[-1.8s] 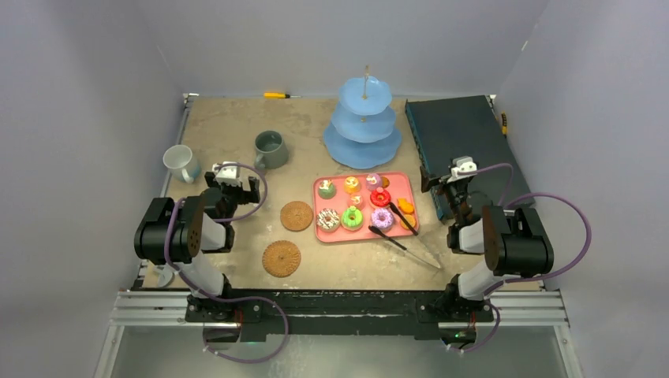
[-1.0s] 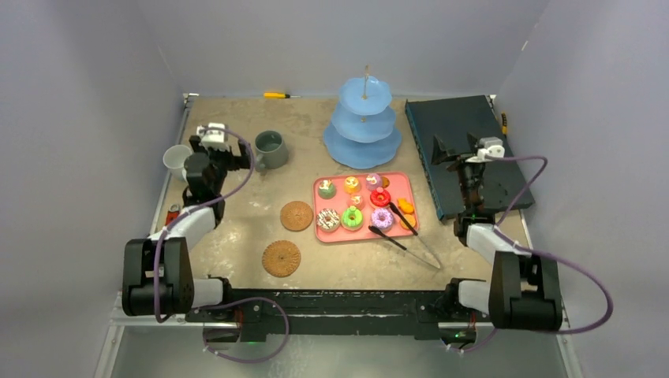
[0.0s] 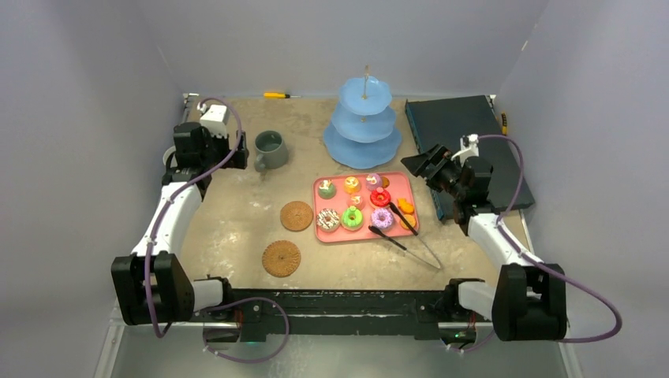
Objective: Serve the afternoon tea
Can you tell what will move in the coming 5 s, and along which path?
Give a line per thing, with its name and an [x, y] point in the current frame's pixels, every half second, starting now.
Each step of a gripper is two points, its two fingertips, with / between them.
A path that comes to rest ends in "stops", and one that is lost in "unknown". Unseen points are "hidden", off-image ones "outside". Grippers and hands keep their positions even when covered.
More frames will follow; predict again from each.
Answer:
black-tipped metal tongs: [407, 239] [407, 239] [407, 239] [398, 238] [388, 236] [382, 236] [374, 213] [338, 203] [311, 199] [295, 196] [290, 196]
robot's left gripper: [216, 148]/[248, 153] [218, 150]/[249, 155] [217, 150]/[248, 155] [216, 150]/[248, 156] [217, 149]/[248, 155] [223, 151]/[253, 158] [238, 155]/[262, 172] [260, 169]/[261, 203] [270, 187]/[265, 218] [270, 184]/[266, 209] [269, 185]/[267, 196]
robot's right gripper: [403, 159]/[419, 170] [411, 158]/[429, 166] [395, 186]/[420, 191] [388, 207]/[409, 212] [392, 213]/[401, 216] [395, 215]/[395, 215] [386, 193]/[386, 193] [343, 171]/[343, 171] [302, 163]/[302, 163] [287, 170]/[287, 170] [276, 174]/[276, 174]

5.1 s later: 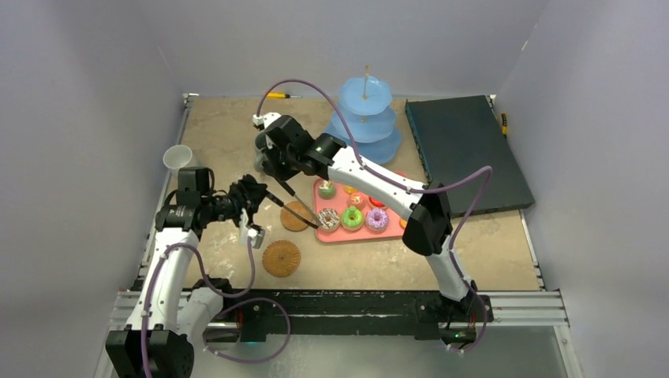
black-tipped metal tongs: [290, 195] [293, 193] [286, 181] [284, 180] [284, 180] [285, 181] [287, 188] [289, 190] [291, 192] [299, 189] [304, 183]
robot's left gripper: [268, 187]/[266, 195] [268, 189]/[267, 195] [266, 176]/[265, 181] [267, 176]/[265, 182] [267, 172]/[261, 196] [266, 182]/[258, 210] [260, 175]/[256, 191] [257, 190]/[255, 199] [258, 198]/[257, 200] [269, 201]/[269, 203] [283, 191]/[283, 192]
robot's right gripper: [275, 174]/[275, 174] [271, 178]/[289, 167] [304, 160]/[324, 148] [290, 180]/[303, 169] [296, 176]/[296, 176] [307, 187]/[307, 187] [297, 189]/[297, 189] [296, 190]/[296, 190] [294, 192]/[294, 192] [301, 182]/[322, 157] [339, 192]/[355, 163]

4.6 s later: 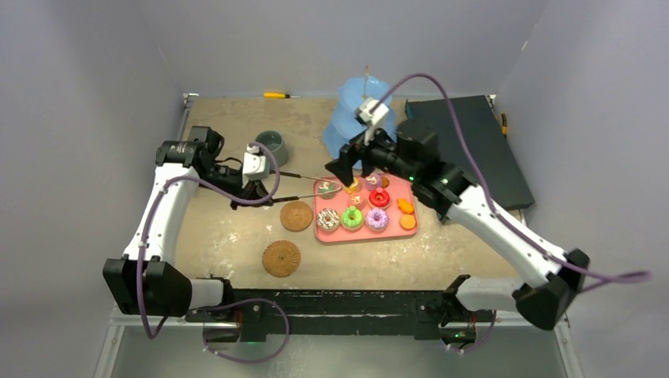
black-tipped metal tongs: [301, 188] [305, 181] [308, 174] [310, 169] [311, 170] [311, 173] [312, 175] [320, 172] [338, 172] [350, 193] [346, 194]
robot's left gripper: [274, 201]/[274, 203] [285, 189]/[285, 190] [286, 189]/[285, 190] [286, 189]/[285, 190] [285, 188]/[285, 189] [285, 186]/[285, 187] [286, 187]/[286, 188] [287, 173]/[284, 192] [278, 158]/[286, 184] [266, 154]/[281, 180] [262, 152]/[279, 178]
robot's right gripper: [324, 166]/[346, 143] [341, 207]/[353, 178] [316, 195]/[319, 163] [309, 183]/[312, 152] [293, 188]/[293, 157] [290, 183]/[291, 161] [298, 183]/[300, 168] [302, 179]/[303, 167] [324, 170]/[331, 160] [329, 188]/[341, 179] [326, 189]/[342, 179]

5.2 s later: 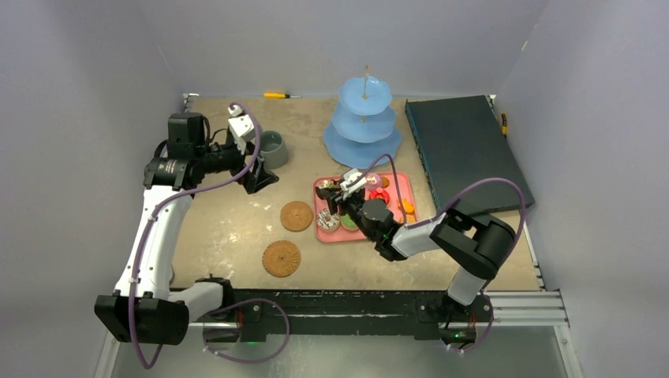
black-tipped metal tongs: [344, 194] [342, 189] [356, 174] [369, 166] [374, 168] [375, 170] [377, 163] [379, 160] [383, 162] [384, 175] [384, 189]
green cupcake: [326, 187] [325, 179] [341, 160] [358, 149] [365, 150] stops
robot's right gripper: [323, 189]/[338, 179] [323, 186]/[333, 179] [339, 161]/[351, 156] [360, 150]/[371, 147] [365, 151]/[376, 149] [368, 154]/[379, 152] [368, 148]/[380, 146] [364, 143]/[380, 141] [367, 147]/[385, 145] [368, 163]/[388, 160] [371, 176]/[390, 174]

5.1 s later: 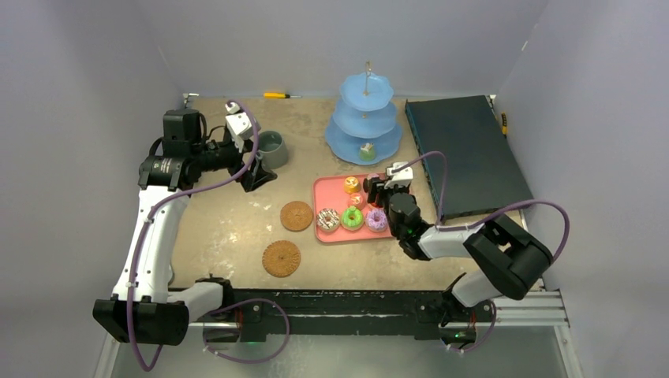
black-tipped metal tongs: [385, 192] [391, 182] [397, 172] [401, 161] [397, 153] [393, 152] [387, 165] [377, 178] [366, 187] [363, 182] [356, 165]
purple cupcake: [373, 181] hidden hidden hidden hidden hidden [384, 145] stops
yellow cupcake: [351, 185] [351, 185] [351, 185] [351, 185] [351, 185] [351, 185] [351, 185] [351, 185] [351, 185] [347, 181] [337, 160]
robot's right gripper: [371, 179]/[389, 177] [370, 173]/[386, 171] [377, 160]/[389, 159] [395, 141]/[407, 142] [390, 132]/[402, 133] [383, 132]/[401, 133] [385, 146]/[403, 147] [362, 167]/[380, 164] [352, 177]/[368, 173] [351, 170]/[362, 167] [343, 152]/[354, 149]

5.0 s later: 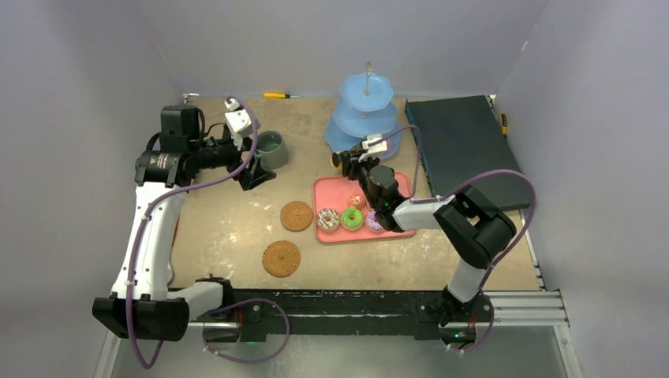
black-tipped metal tongs: [356, 165] [359, 162] [362, 156] [362, 156] [364, 157] [354, 194] [351, 213] [344, 220] [338, 218] [338, 213] [348, 192]
yellow cupcake: [337, 160] [341, 157] [346, 151] stops
white chocolate-striped donut: [328, 219] [328, 219] [328, 219] [328, 219] [328, 219] [328, 219] [328, 219] [327, 219] [325, 218] [326, 211] [335, 184]
robot's right gripper: [343, 152]/[354, 149] [346, 148]/[357, 147] [353, 142]/[364, 142] [348, 140]/[365, 142] [350, 147]/[370, 148] [340, 186]/[360, 182] [337, 207]/[357, 201] [328, 215]/[348, 207] [320, 210]/[341, 200] [319, 213]/[339, 203] [325, 217]/[340, 210]

